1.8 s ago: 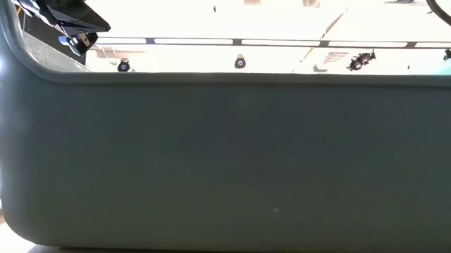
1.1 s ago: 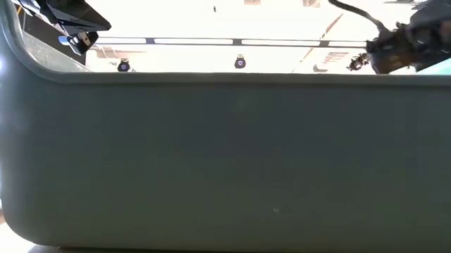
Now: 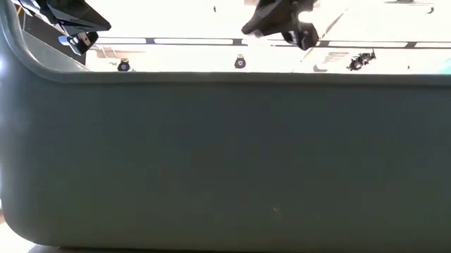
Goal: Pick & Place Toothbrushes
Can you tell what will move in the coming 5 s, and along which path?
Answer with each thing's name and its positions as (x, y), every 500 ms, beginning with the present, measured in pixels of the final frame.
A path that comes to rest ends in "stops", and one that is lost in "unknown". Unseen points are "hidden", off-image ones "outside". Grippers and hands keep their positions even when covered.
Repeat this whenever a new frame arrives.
orange toothbrush in clear packaging: (259, 40) (224, 37) (237, 40) (245, 52) (241, 74) (236, 84) hidden hidden hidden hidden hidden

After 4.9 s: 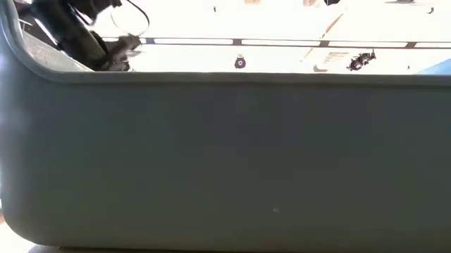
orange toothbrush in clear packaging: hidden hidden hidden hidden hidden hidden hidden hidden hidden (162, 70) (175, 65)

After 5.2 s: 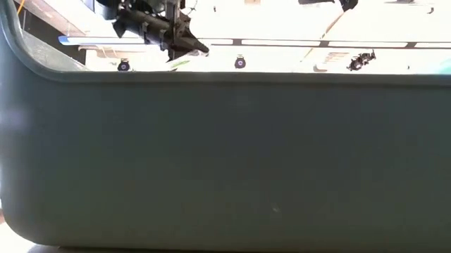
orange toothbrush in clear packaging: (183, 62) (201, 58) (223, 69) hidden hidden hidden hidden hidden hidden hidden hidden

